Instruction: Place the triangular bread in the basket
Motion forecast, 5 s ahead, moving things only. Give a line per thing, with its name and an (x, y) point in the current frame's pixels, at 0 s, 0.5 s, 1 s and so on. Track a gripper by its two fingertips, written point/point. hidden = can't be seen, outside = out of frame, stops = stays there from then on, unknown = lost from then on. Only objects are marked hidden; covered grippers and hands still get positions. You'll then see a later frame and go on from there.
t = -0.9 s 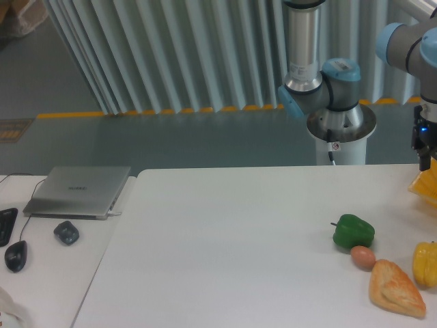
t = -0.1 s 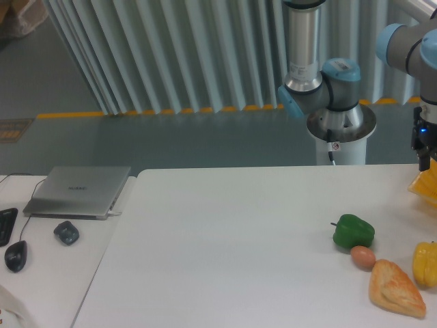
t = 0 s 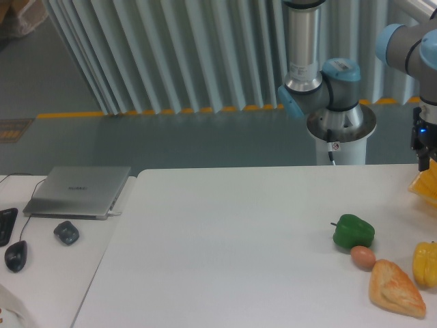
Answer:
triangular bread: (395, 290) (395, 290) (395, 290) (395, 290) (395, 290) (395, 290) (396, 291) (396, 292) (395, 290) (392, 285) (401, 261)
gripper: outside/(425, 171) outside/(422, 173) (430, 206)/(404, 182) (398, 248)/(375, 221) (413, 266)/(374, 249) (413, 270)/(368, 274) (418, 279)/(376, 286) (417, 283)/(379, 289) (404, 288)/(393, 290) (398, 285)/(395, 285) (391, 248)/(388, 248)

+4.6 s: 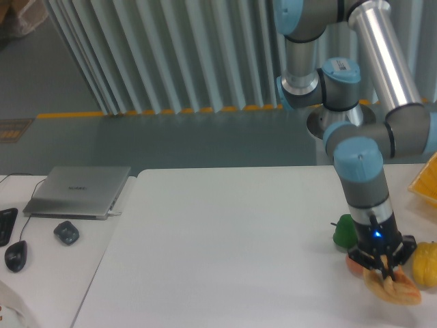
triangular bread: (391, 285) (402, 258) (413, 231) (419, 216) hidden hidden hidden hidden hidden hidden hidden
brown egg: (358, 263) (360, 260) (363, 258) stops
gripper: (397, 282)/(393, 282) (391, 245)/(387, 245) (410, 220)/(407, 220) (431, 198)/(428, 197) outside outside outside outside outside outside outside

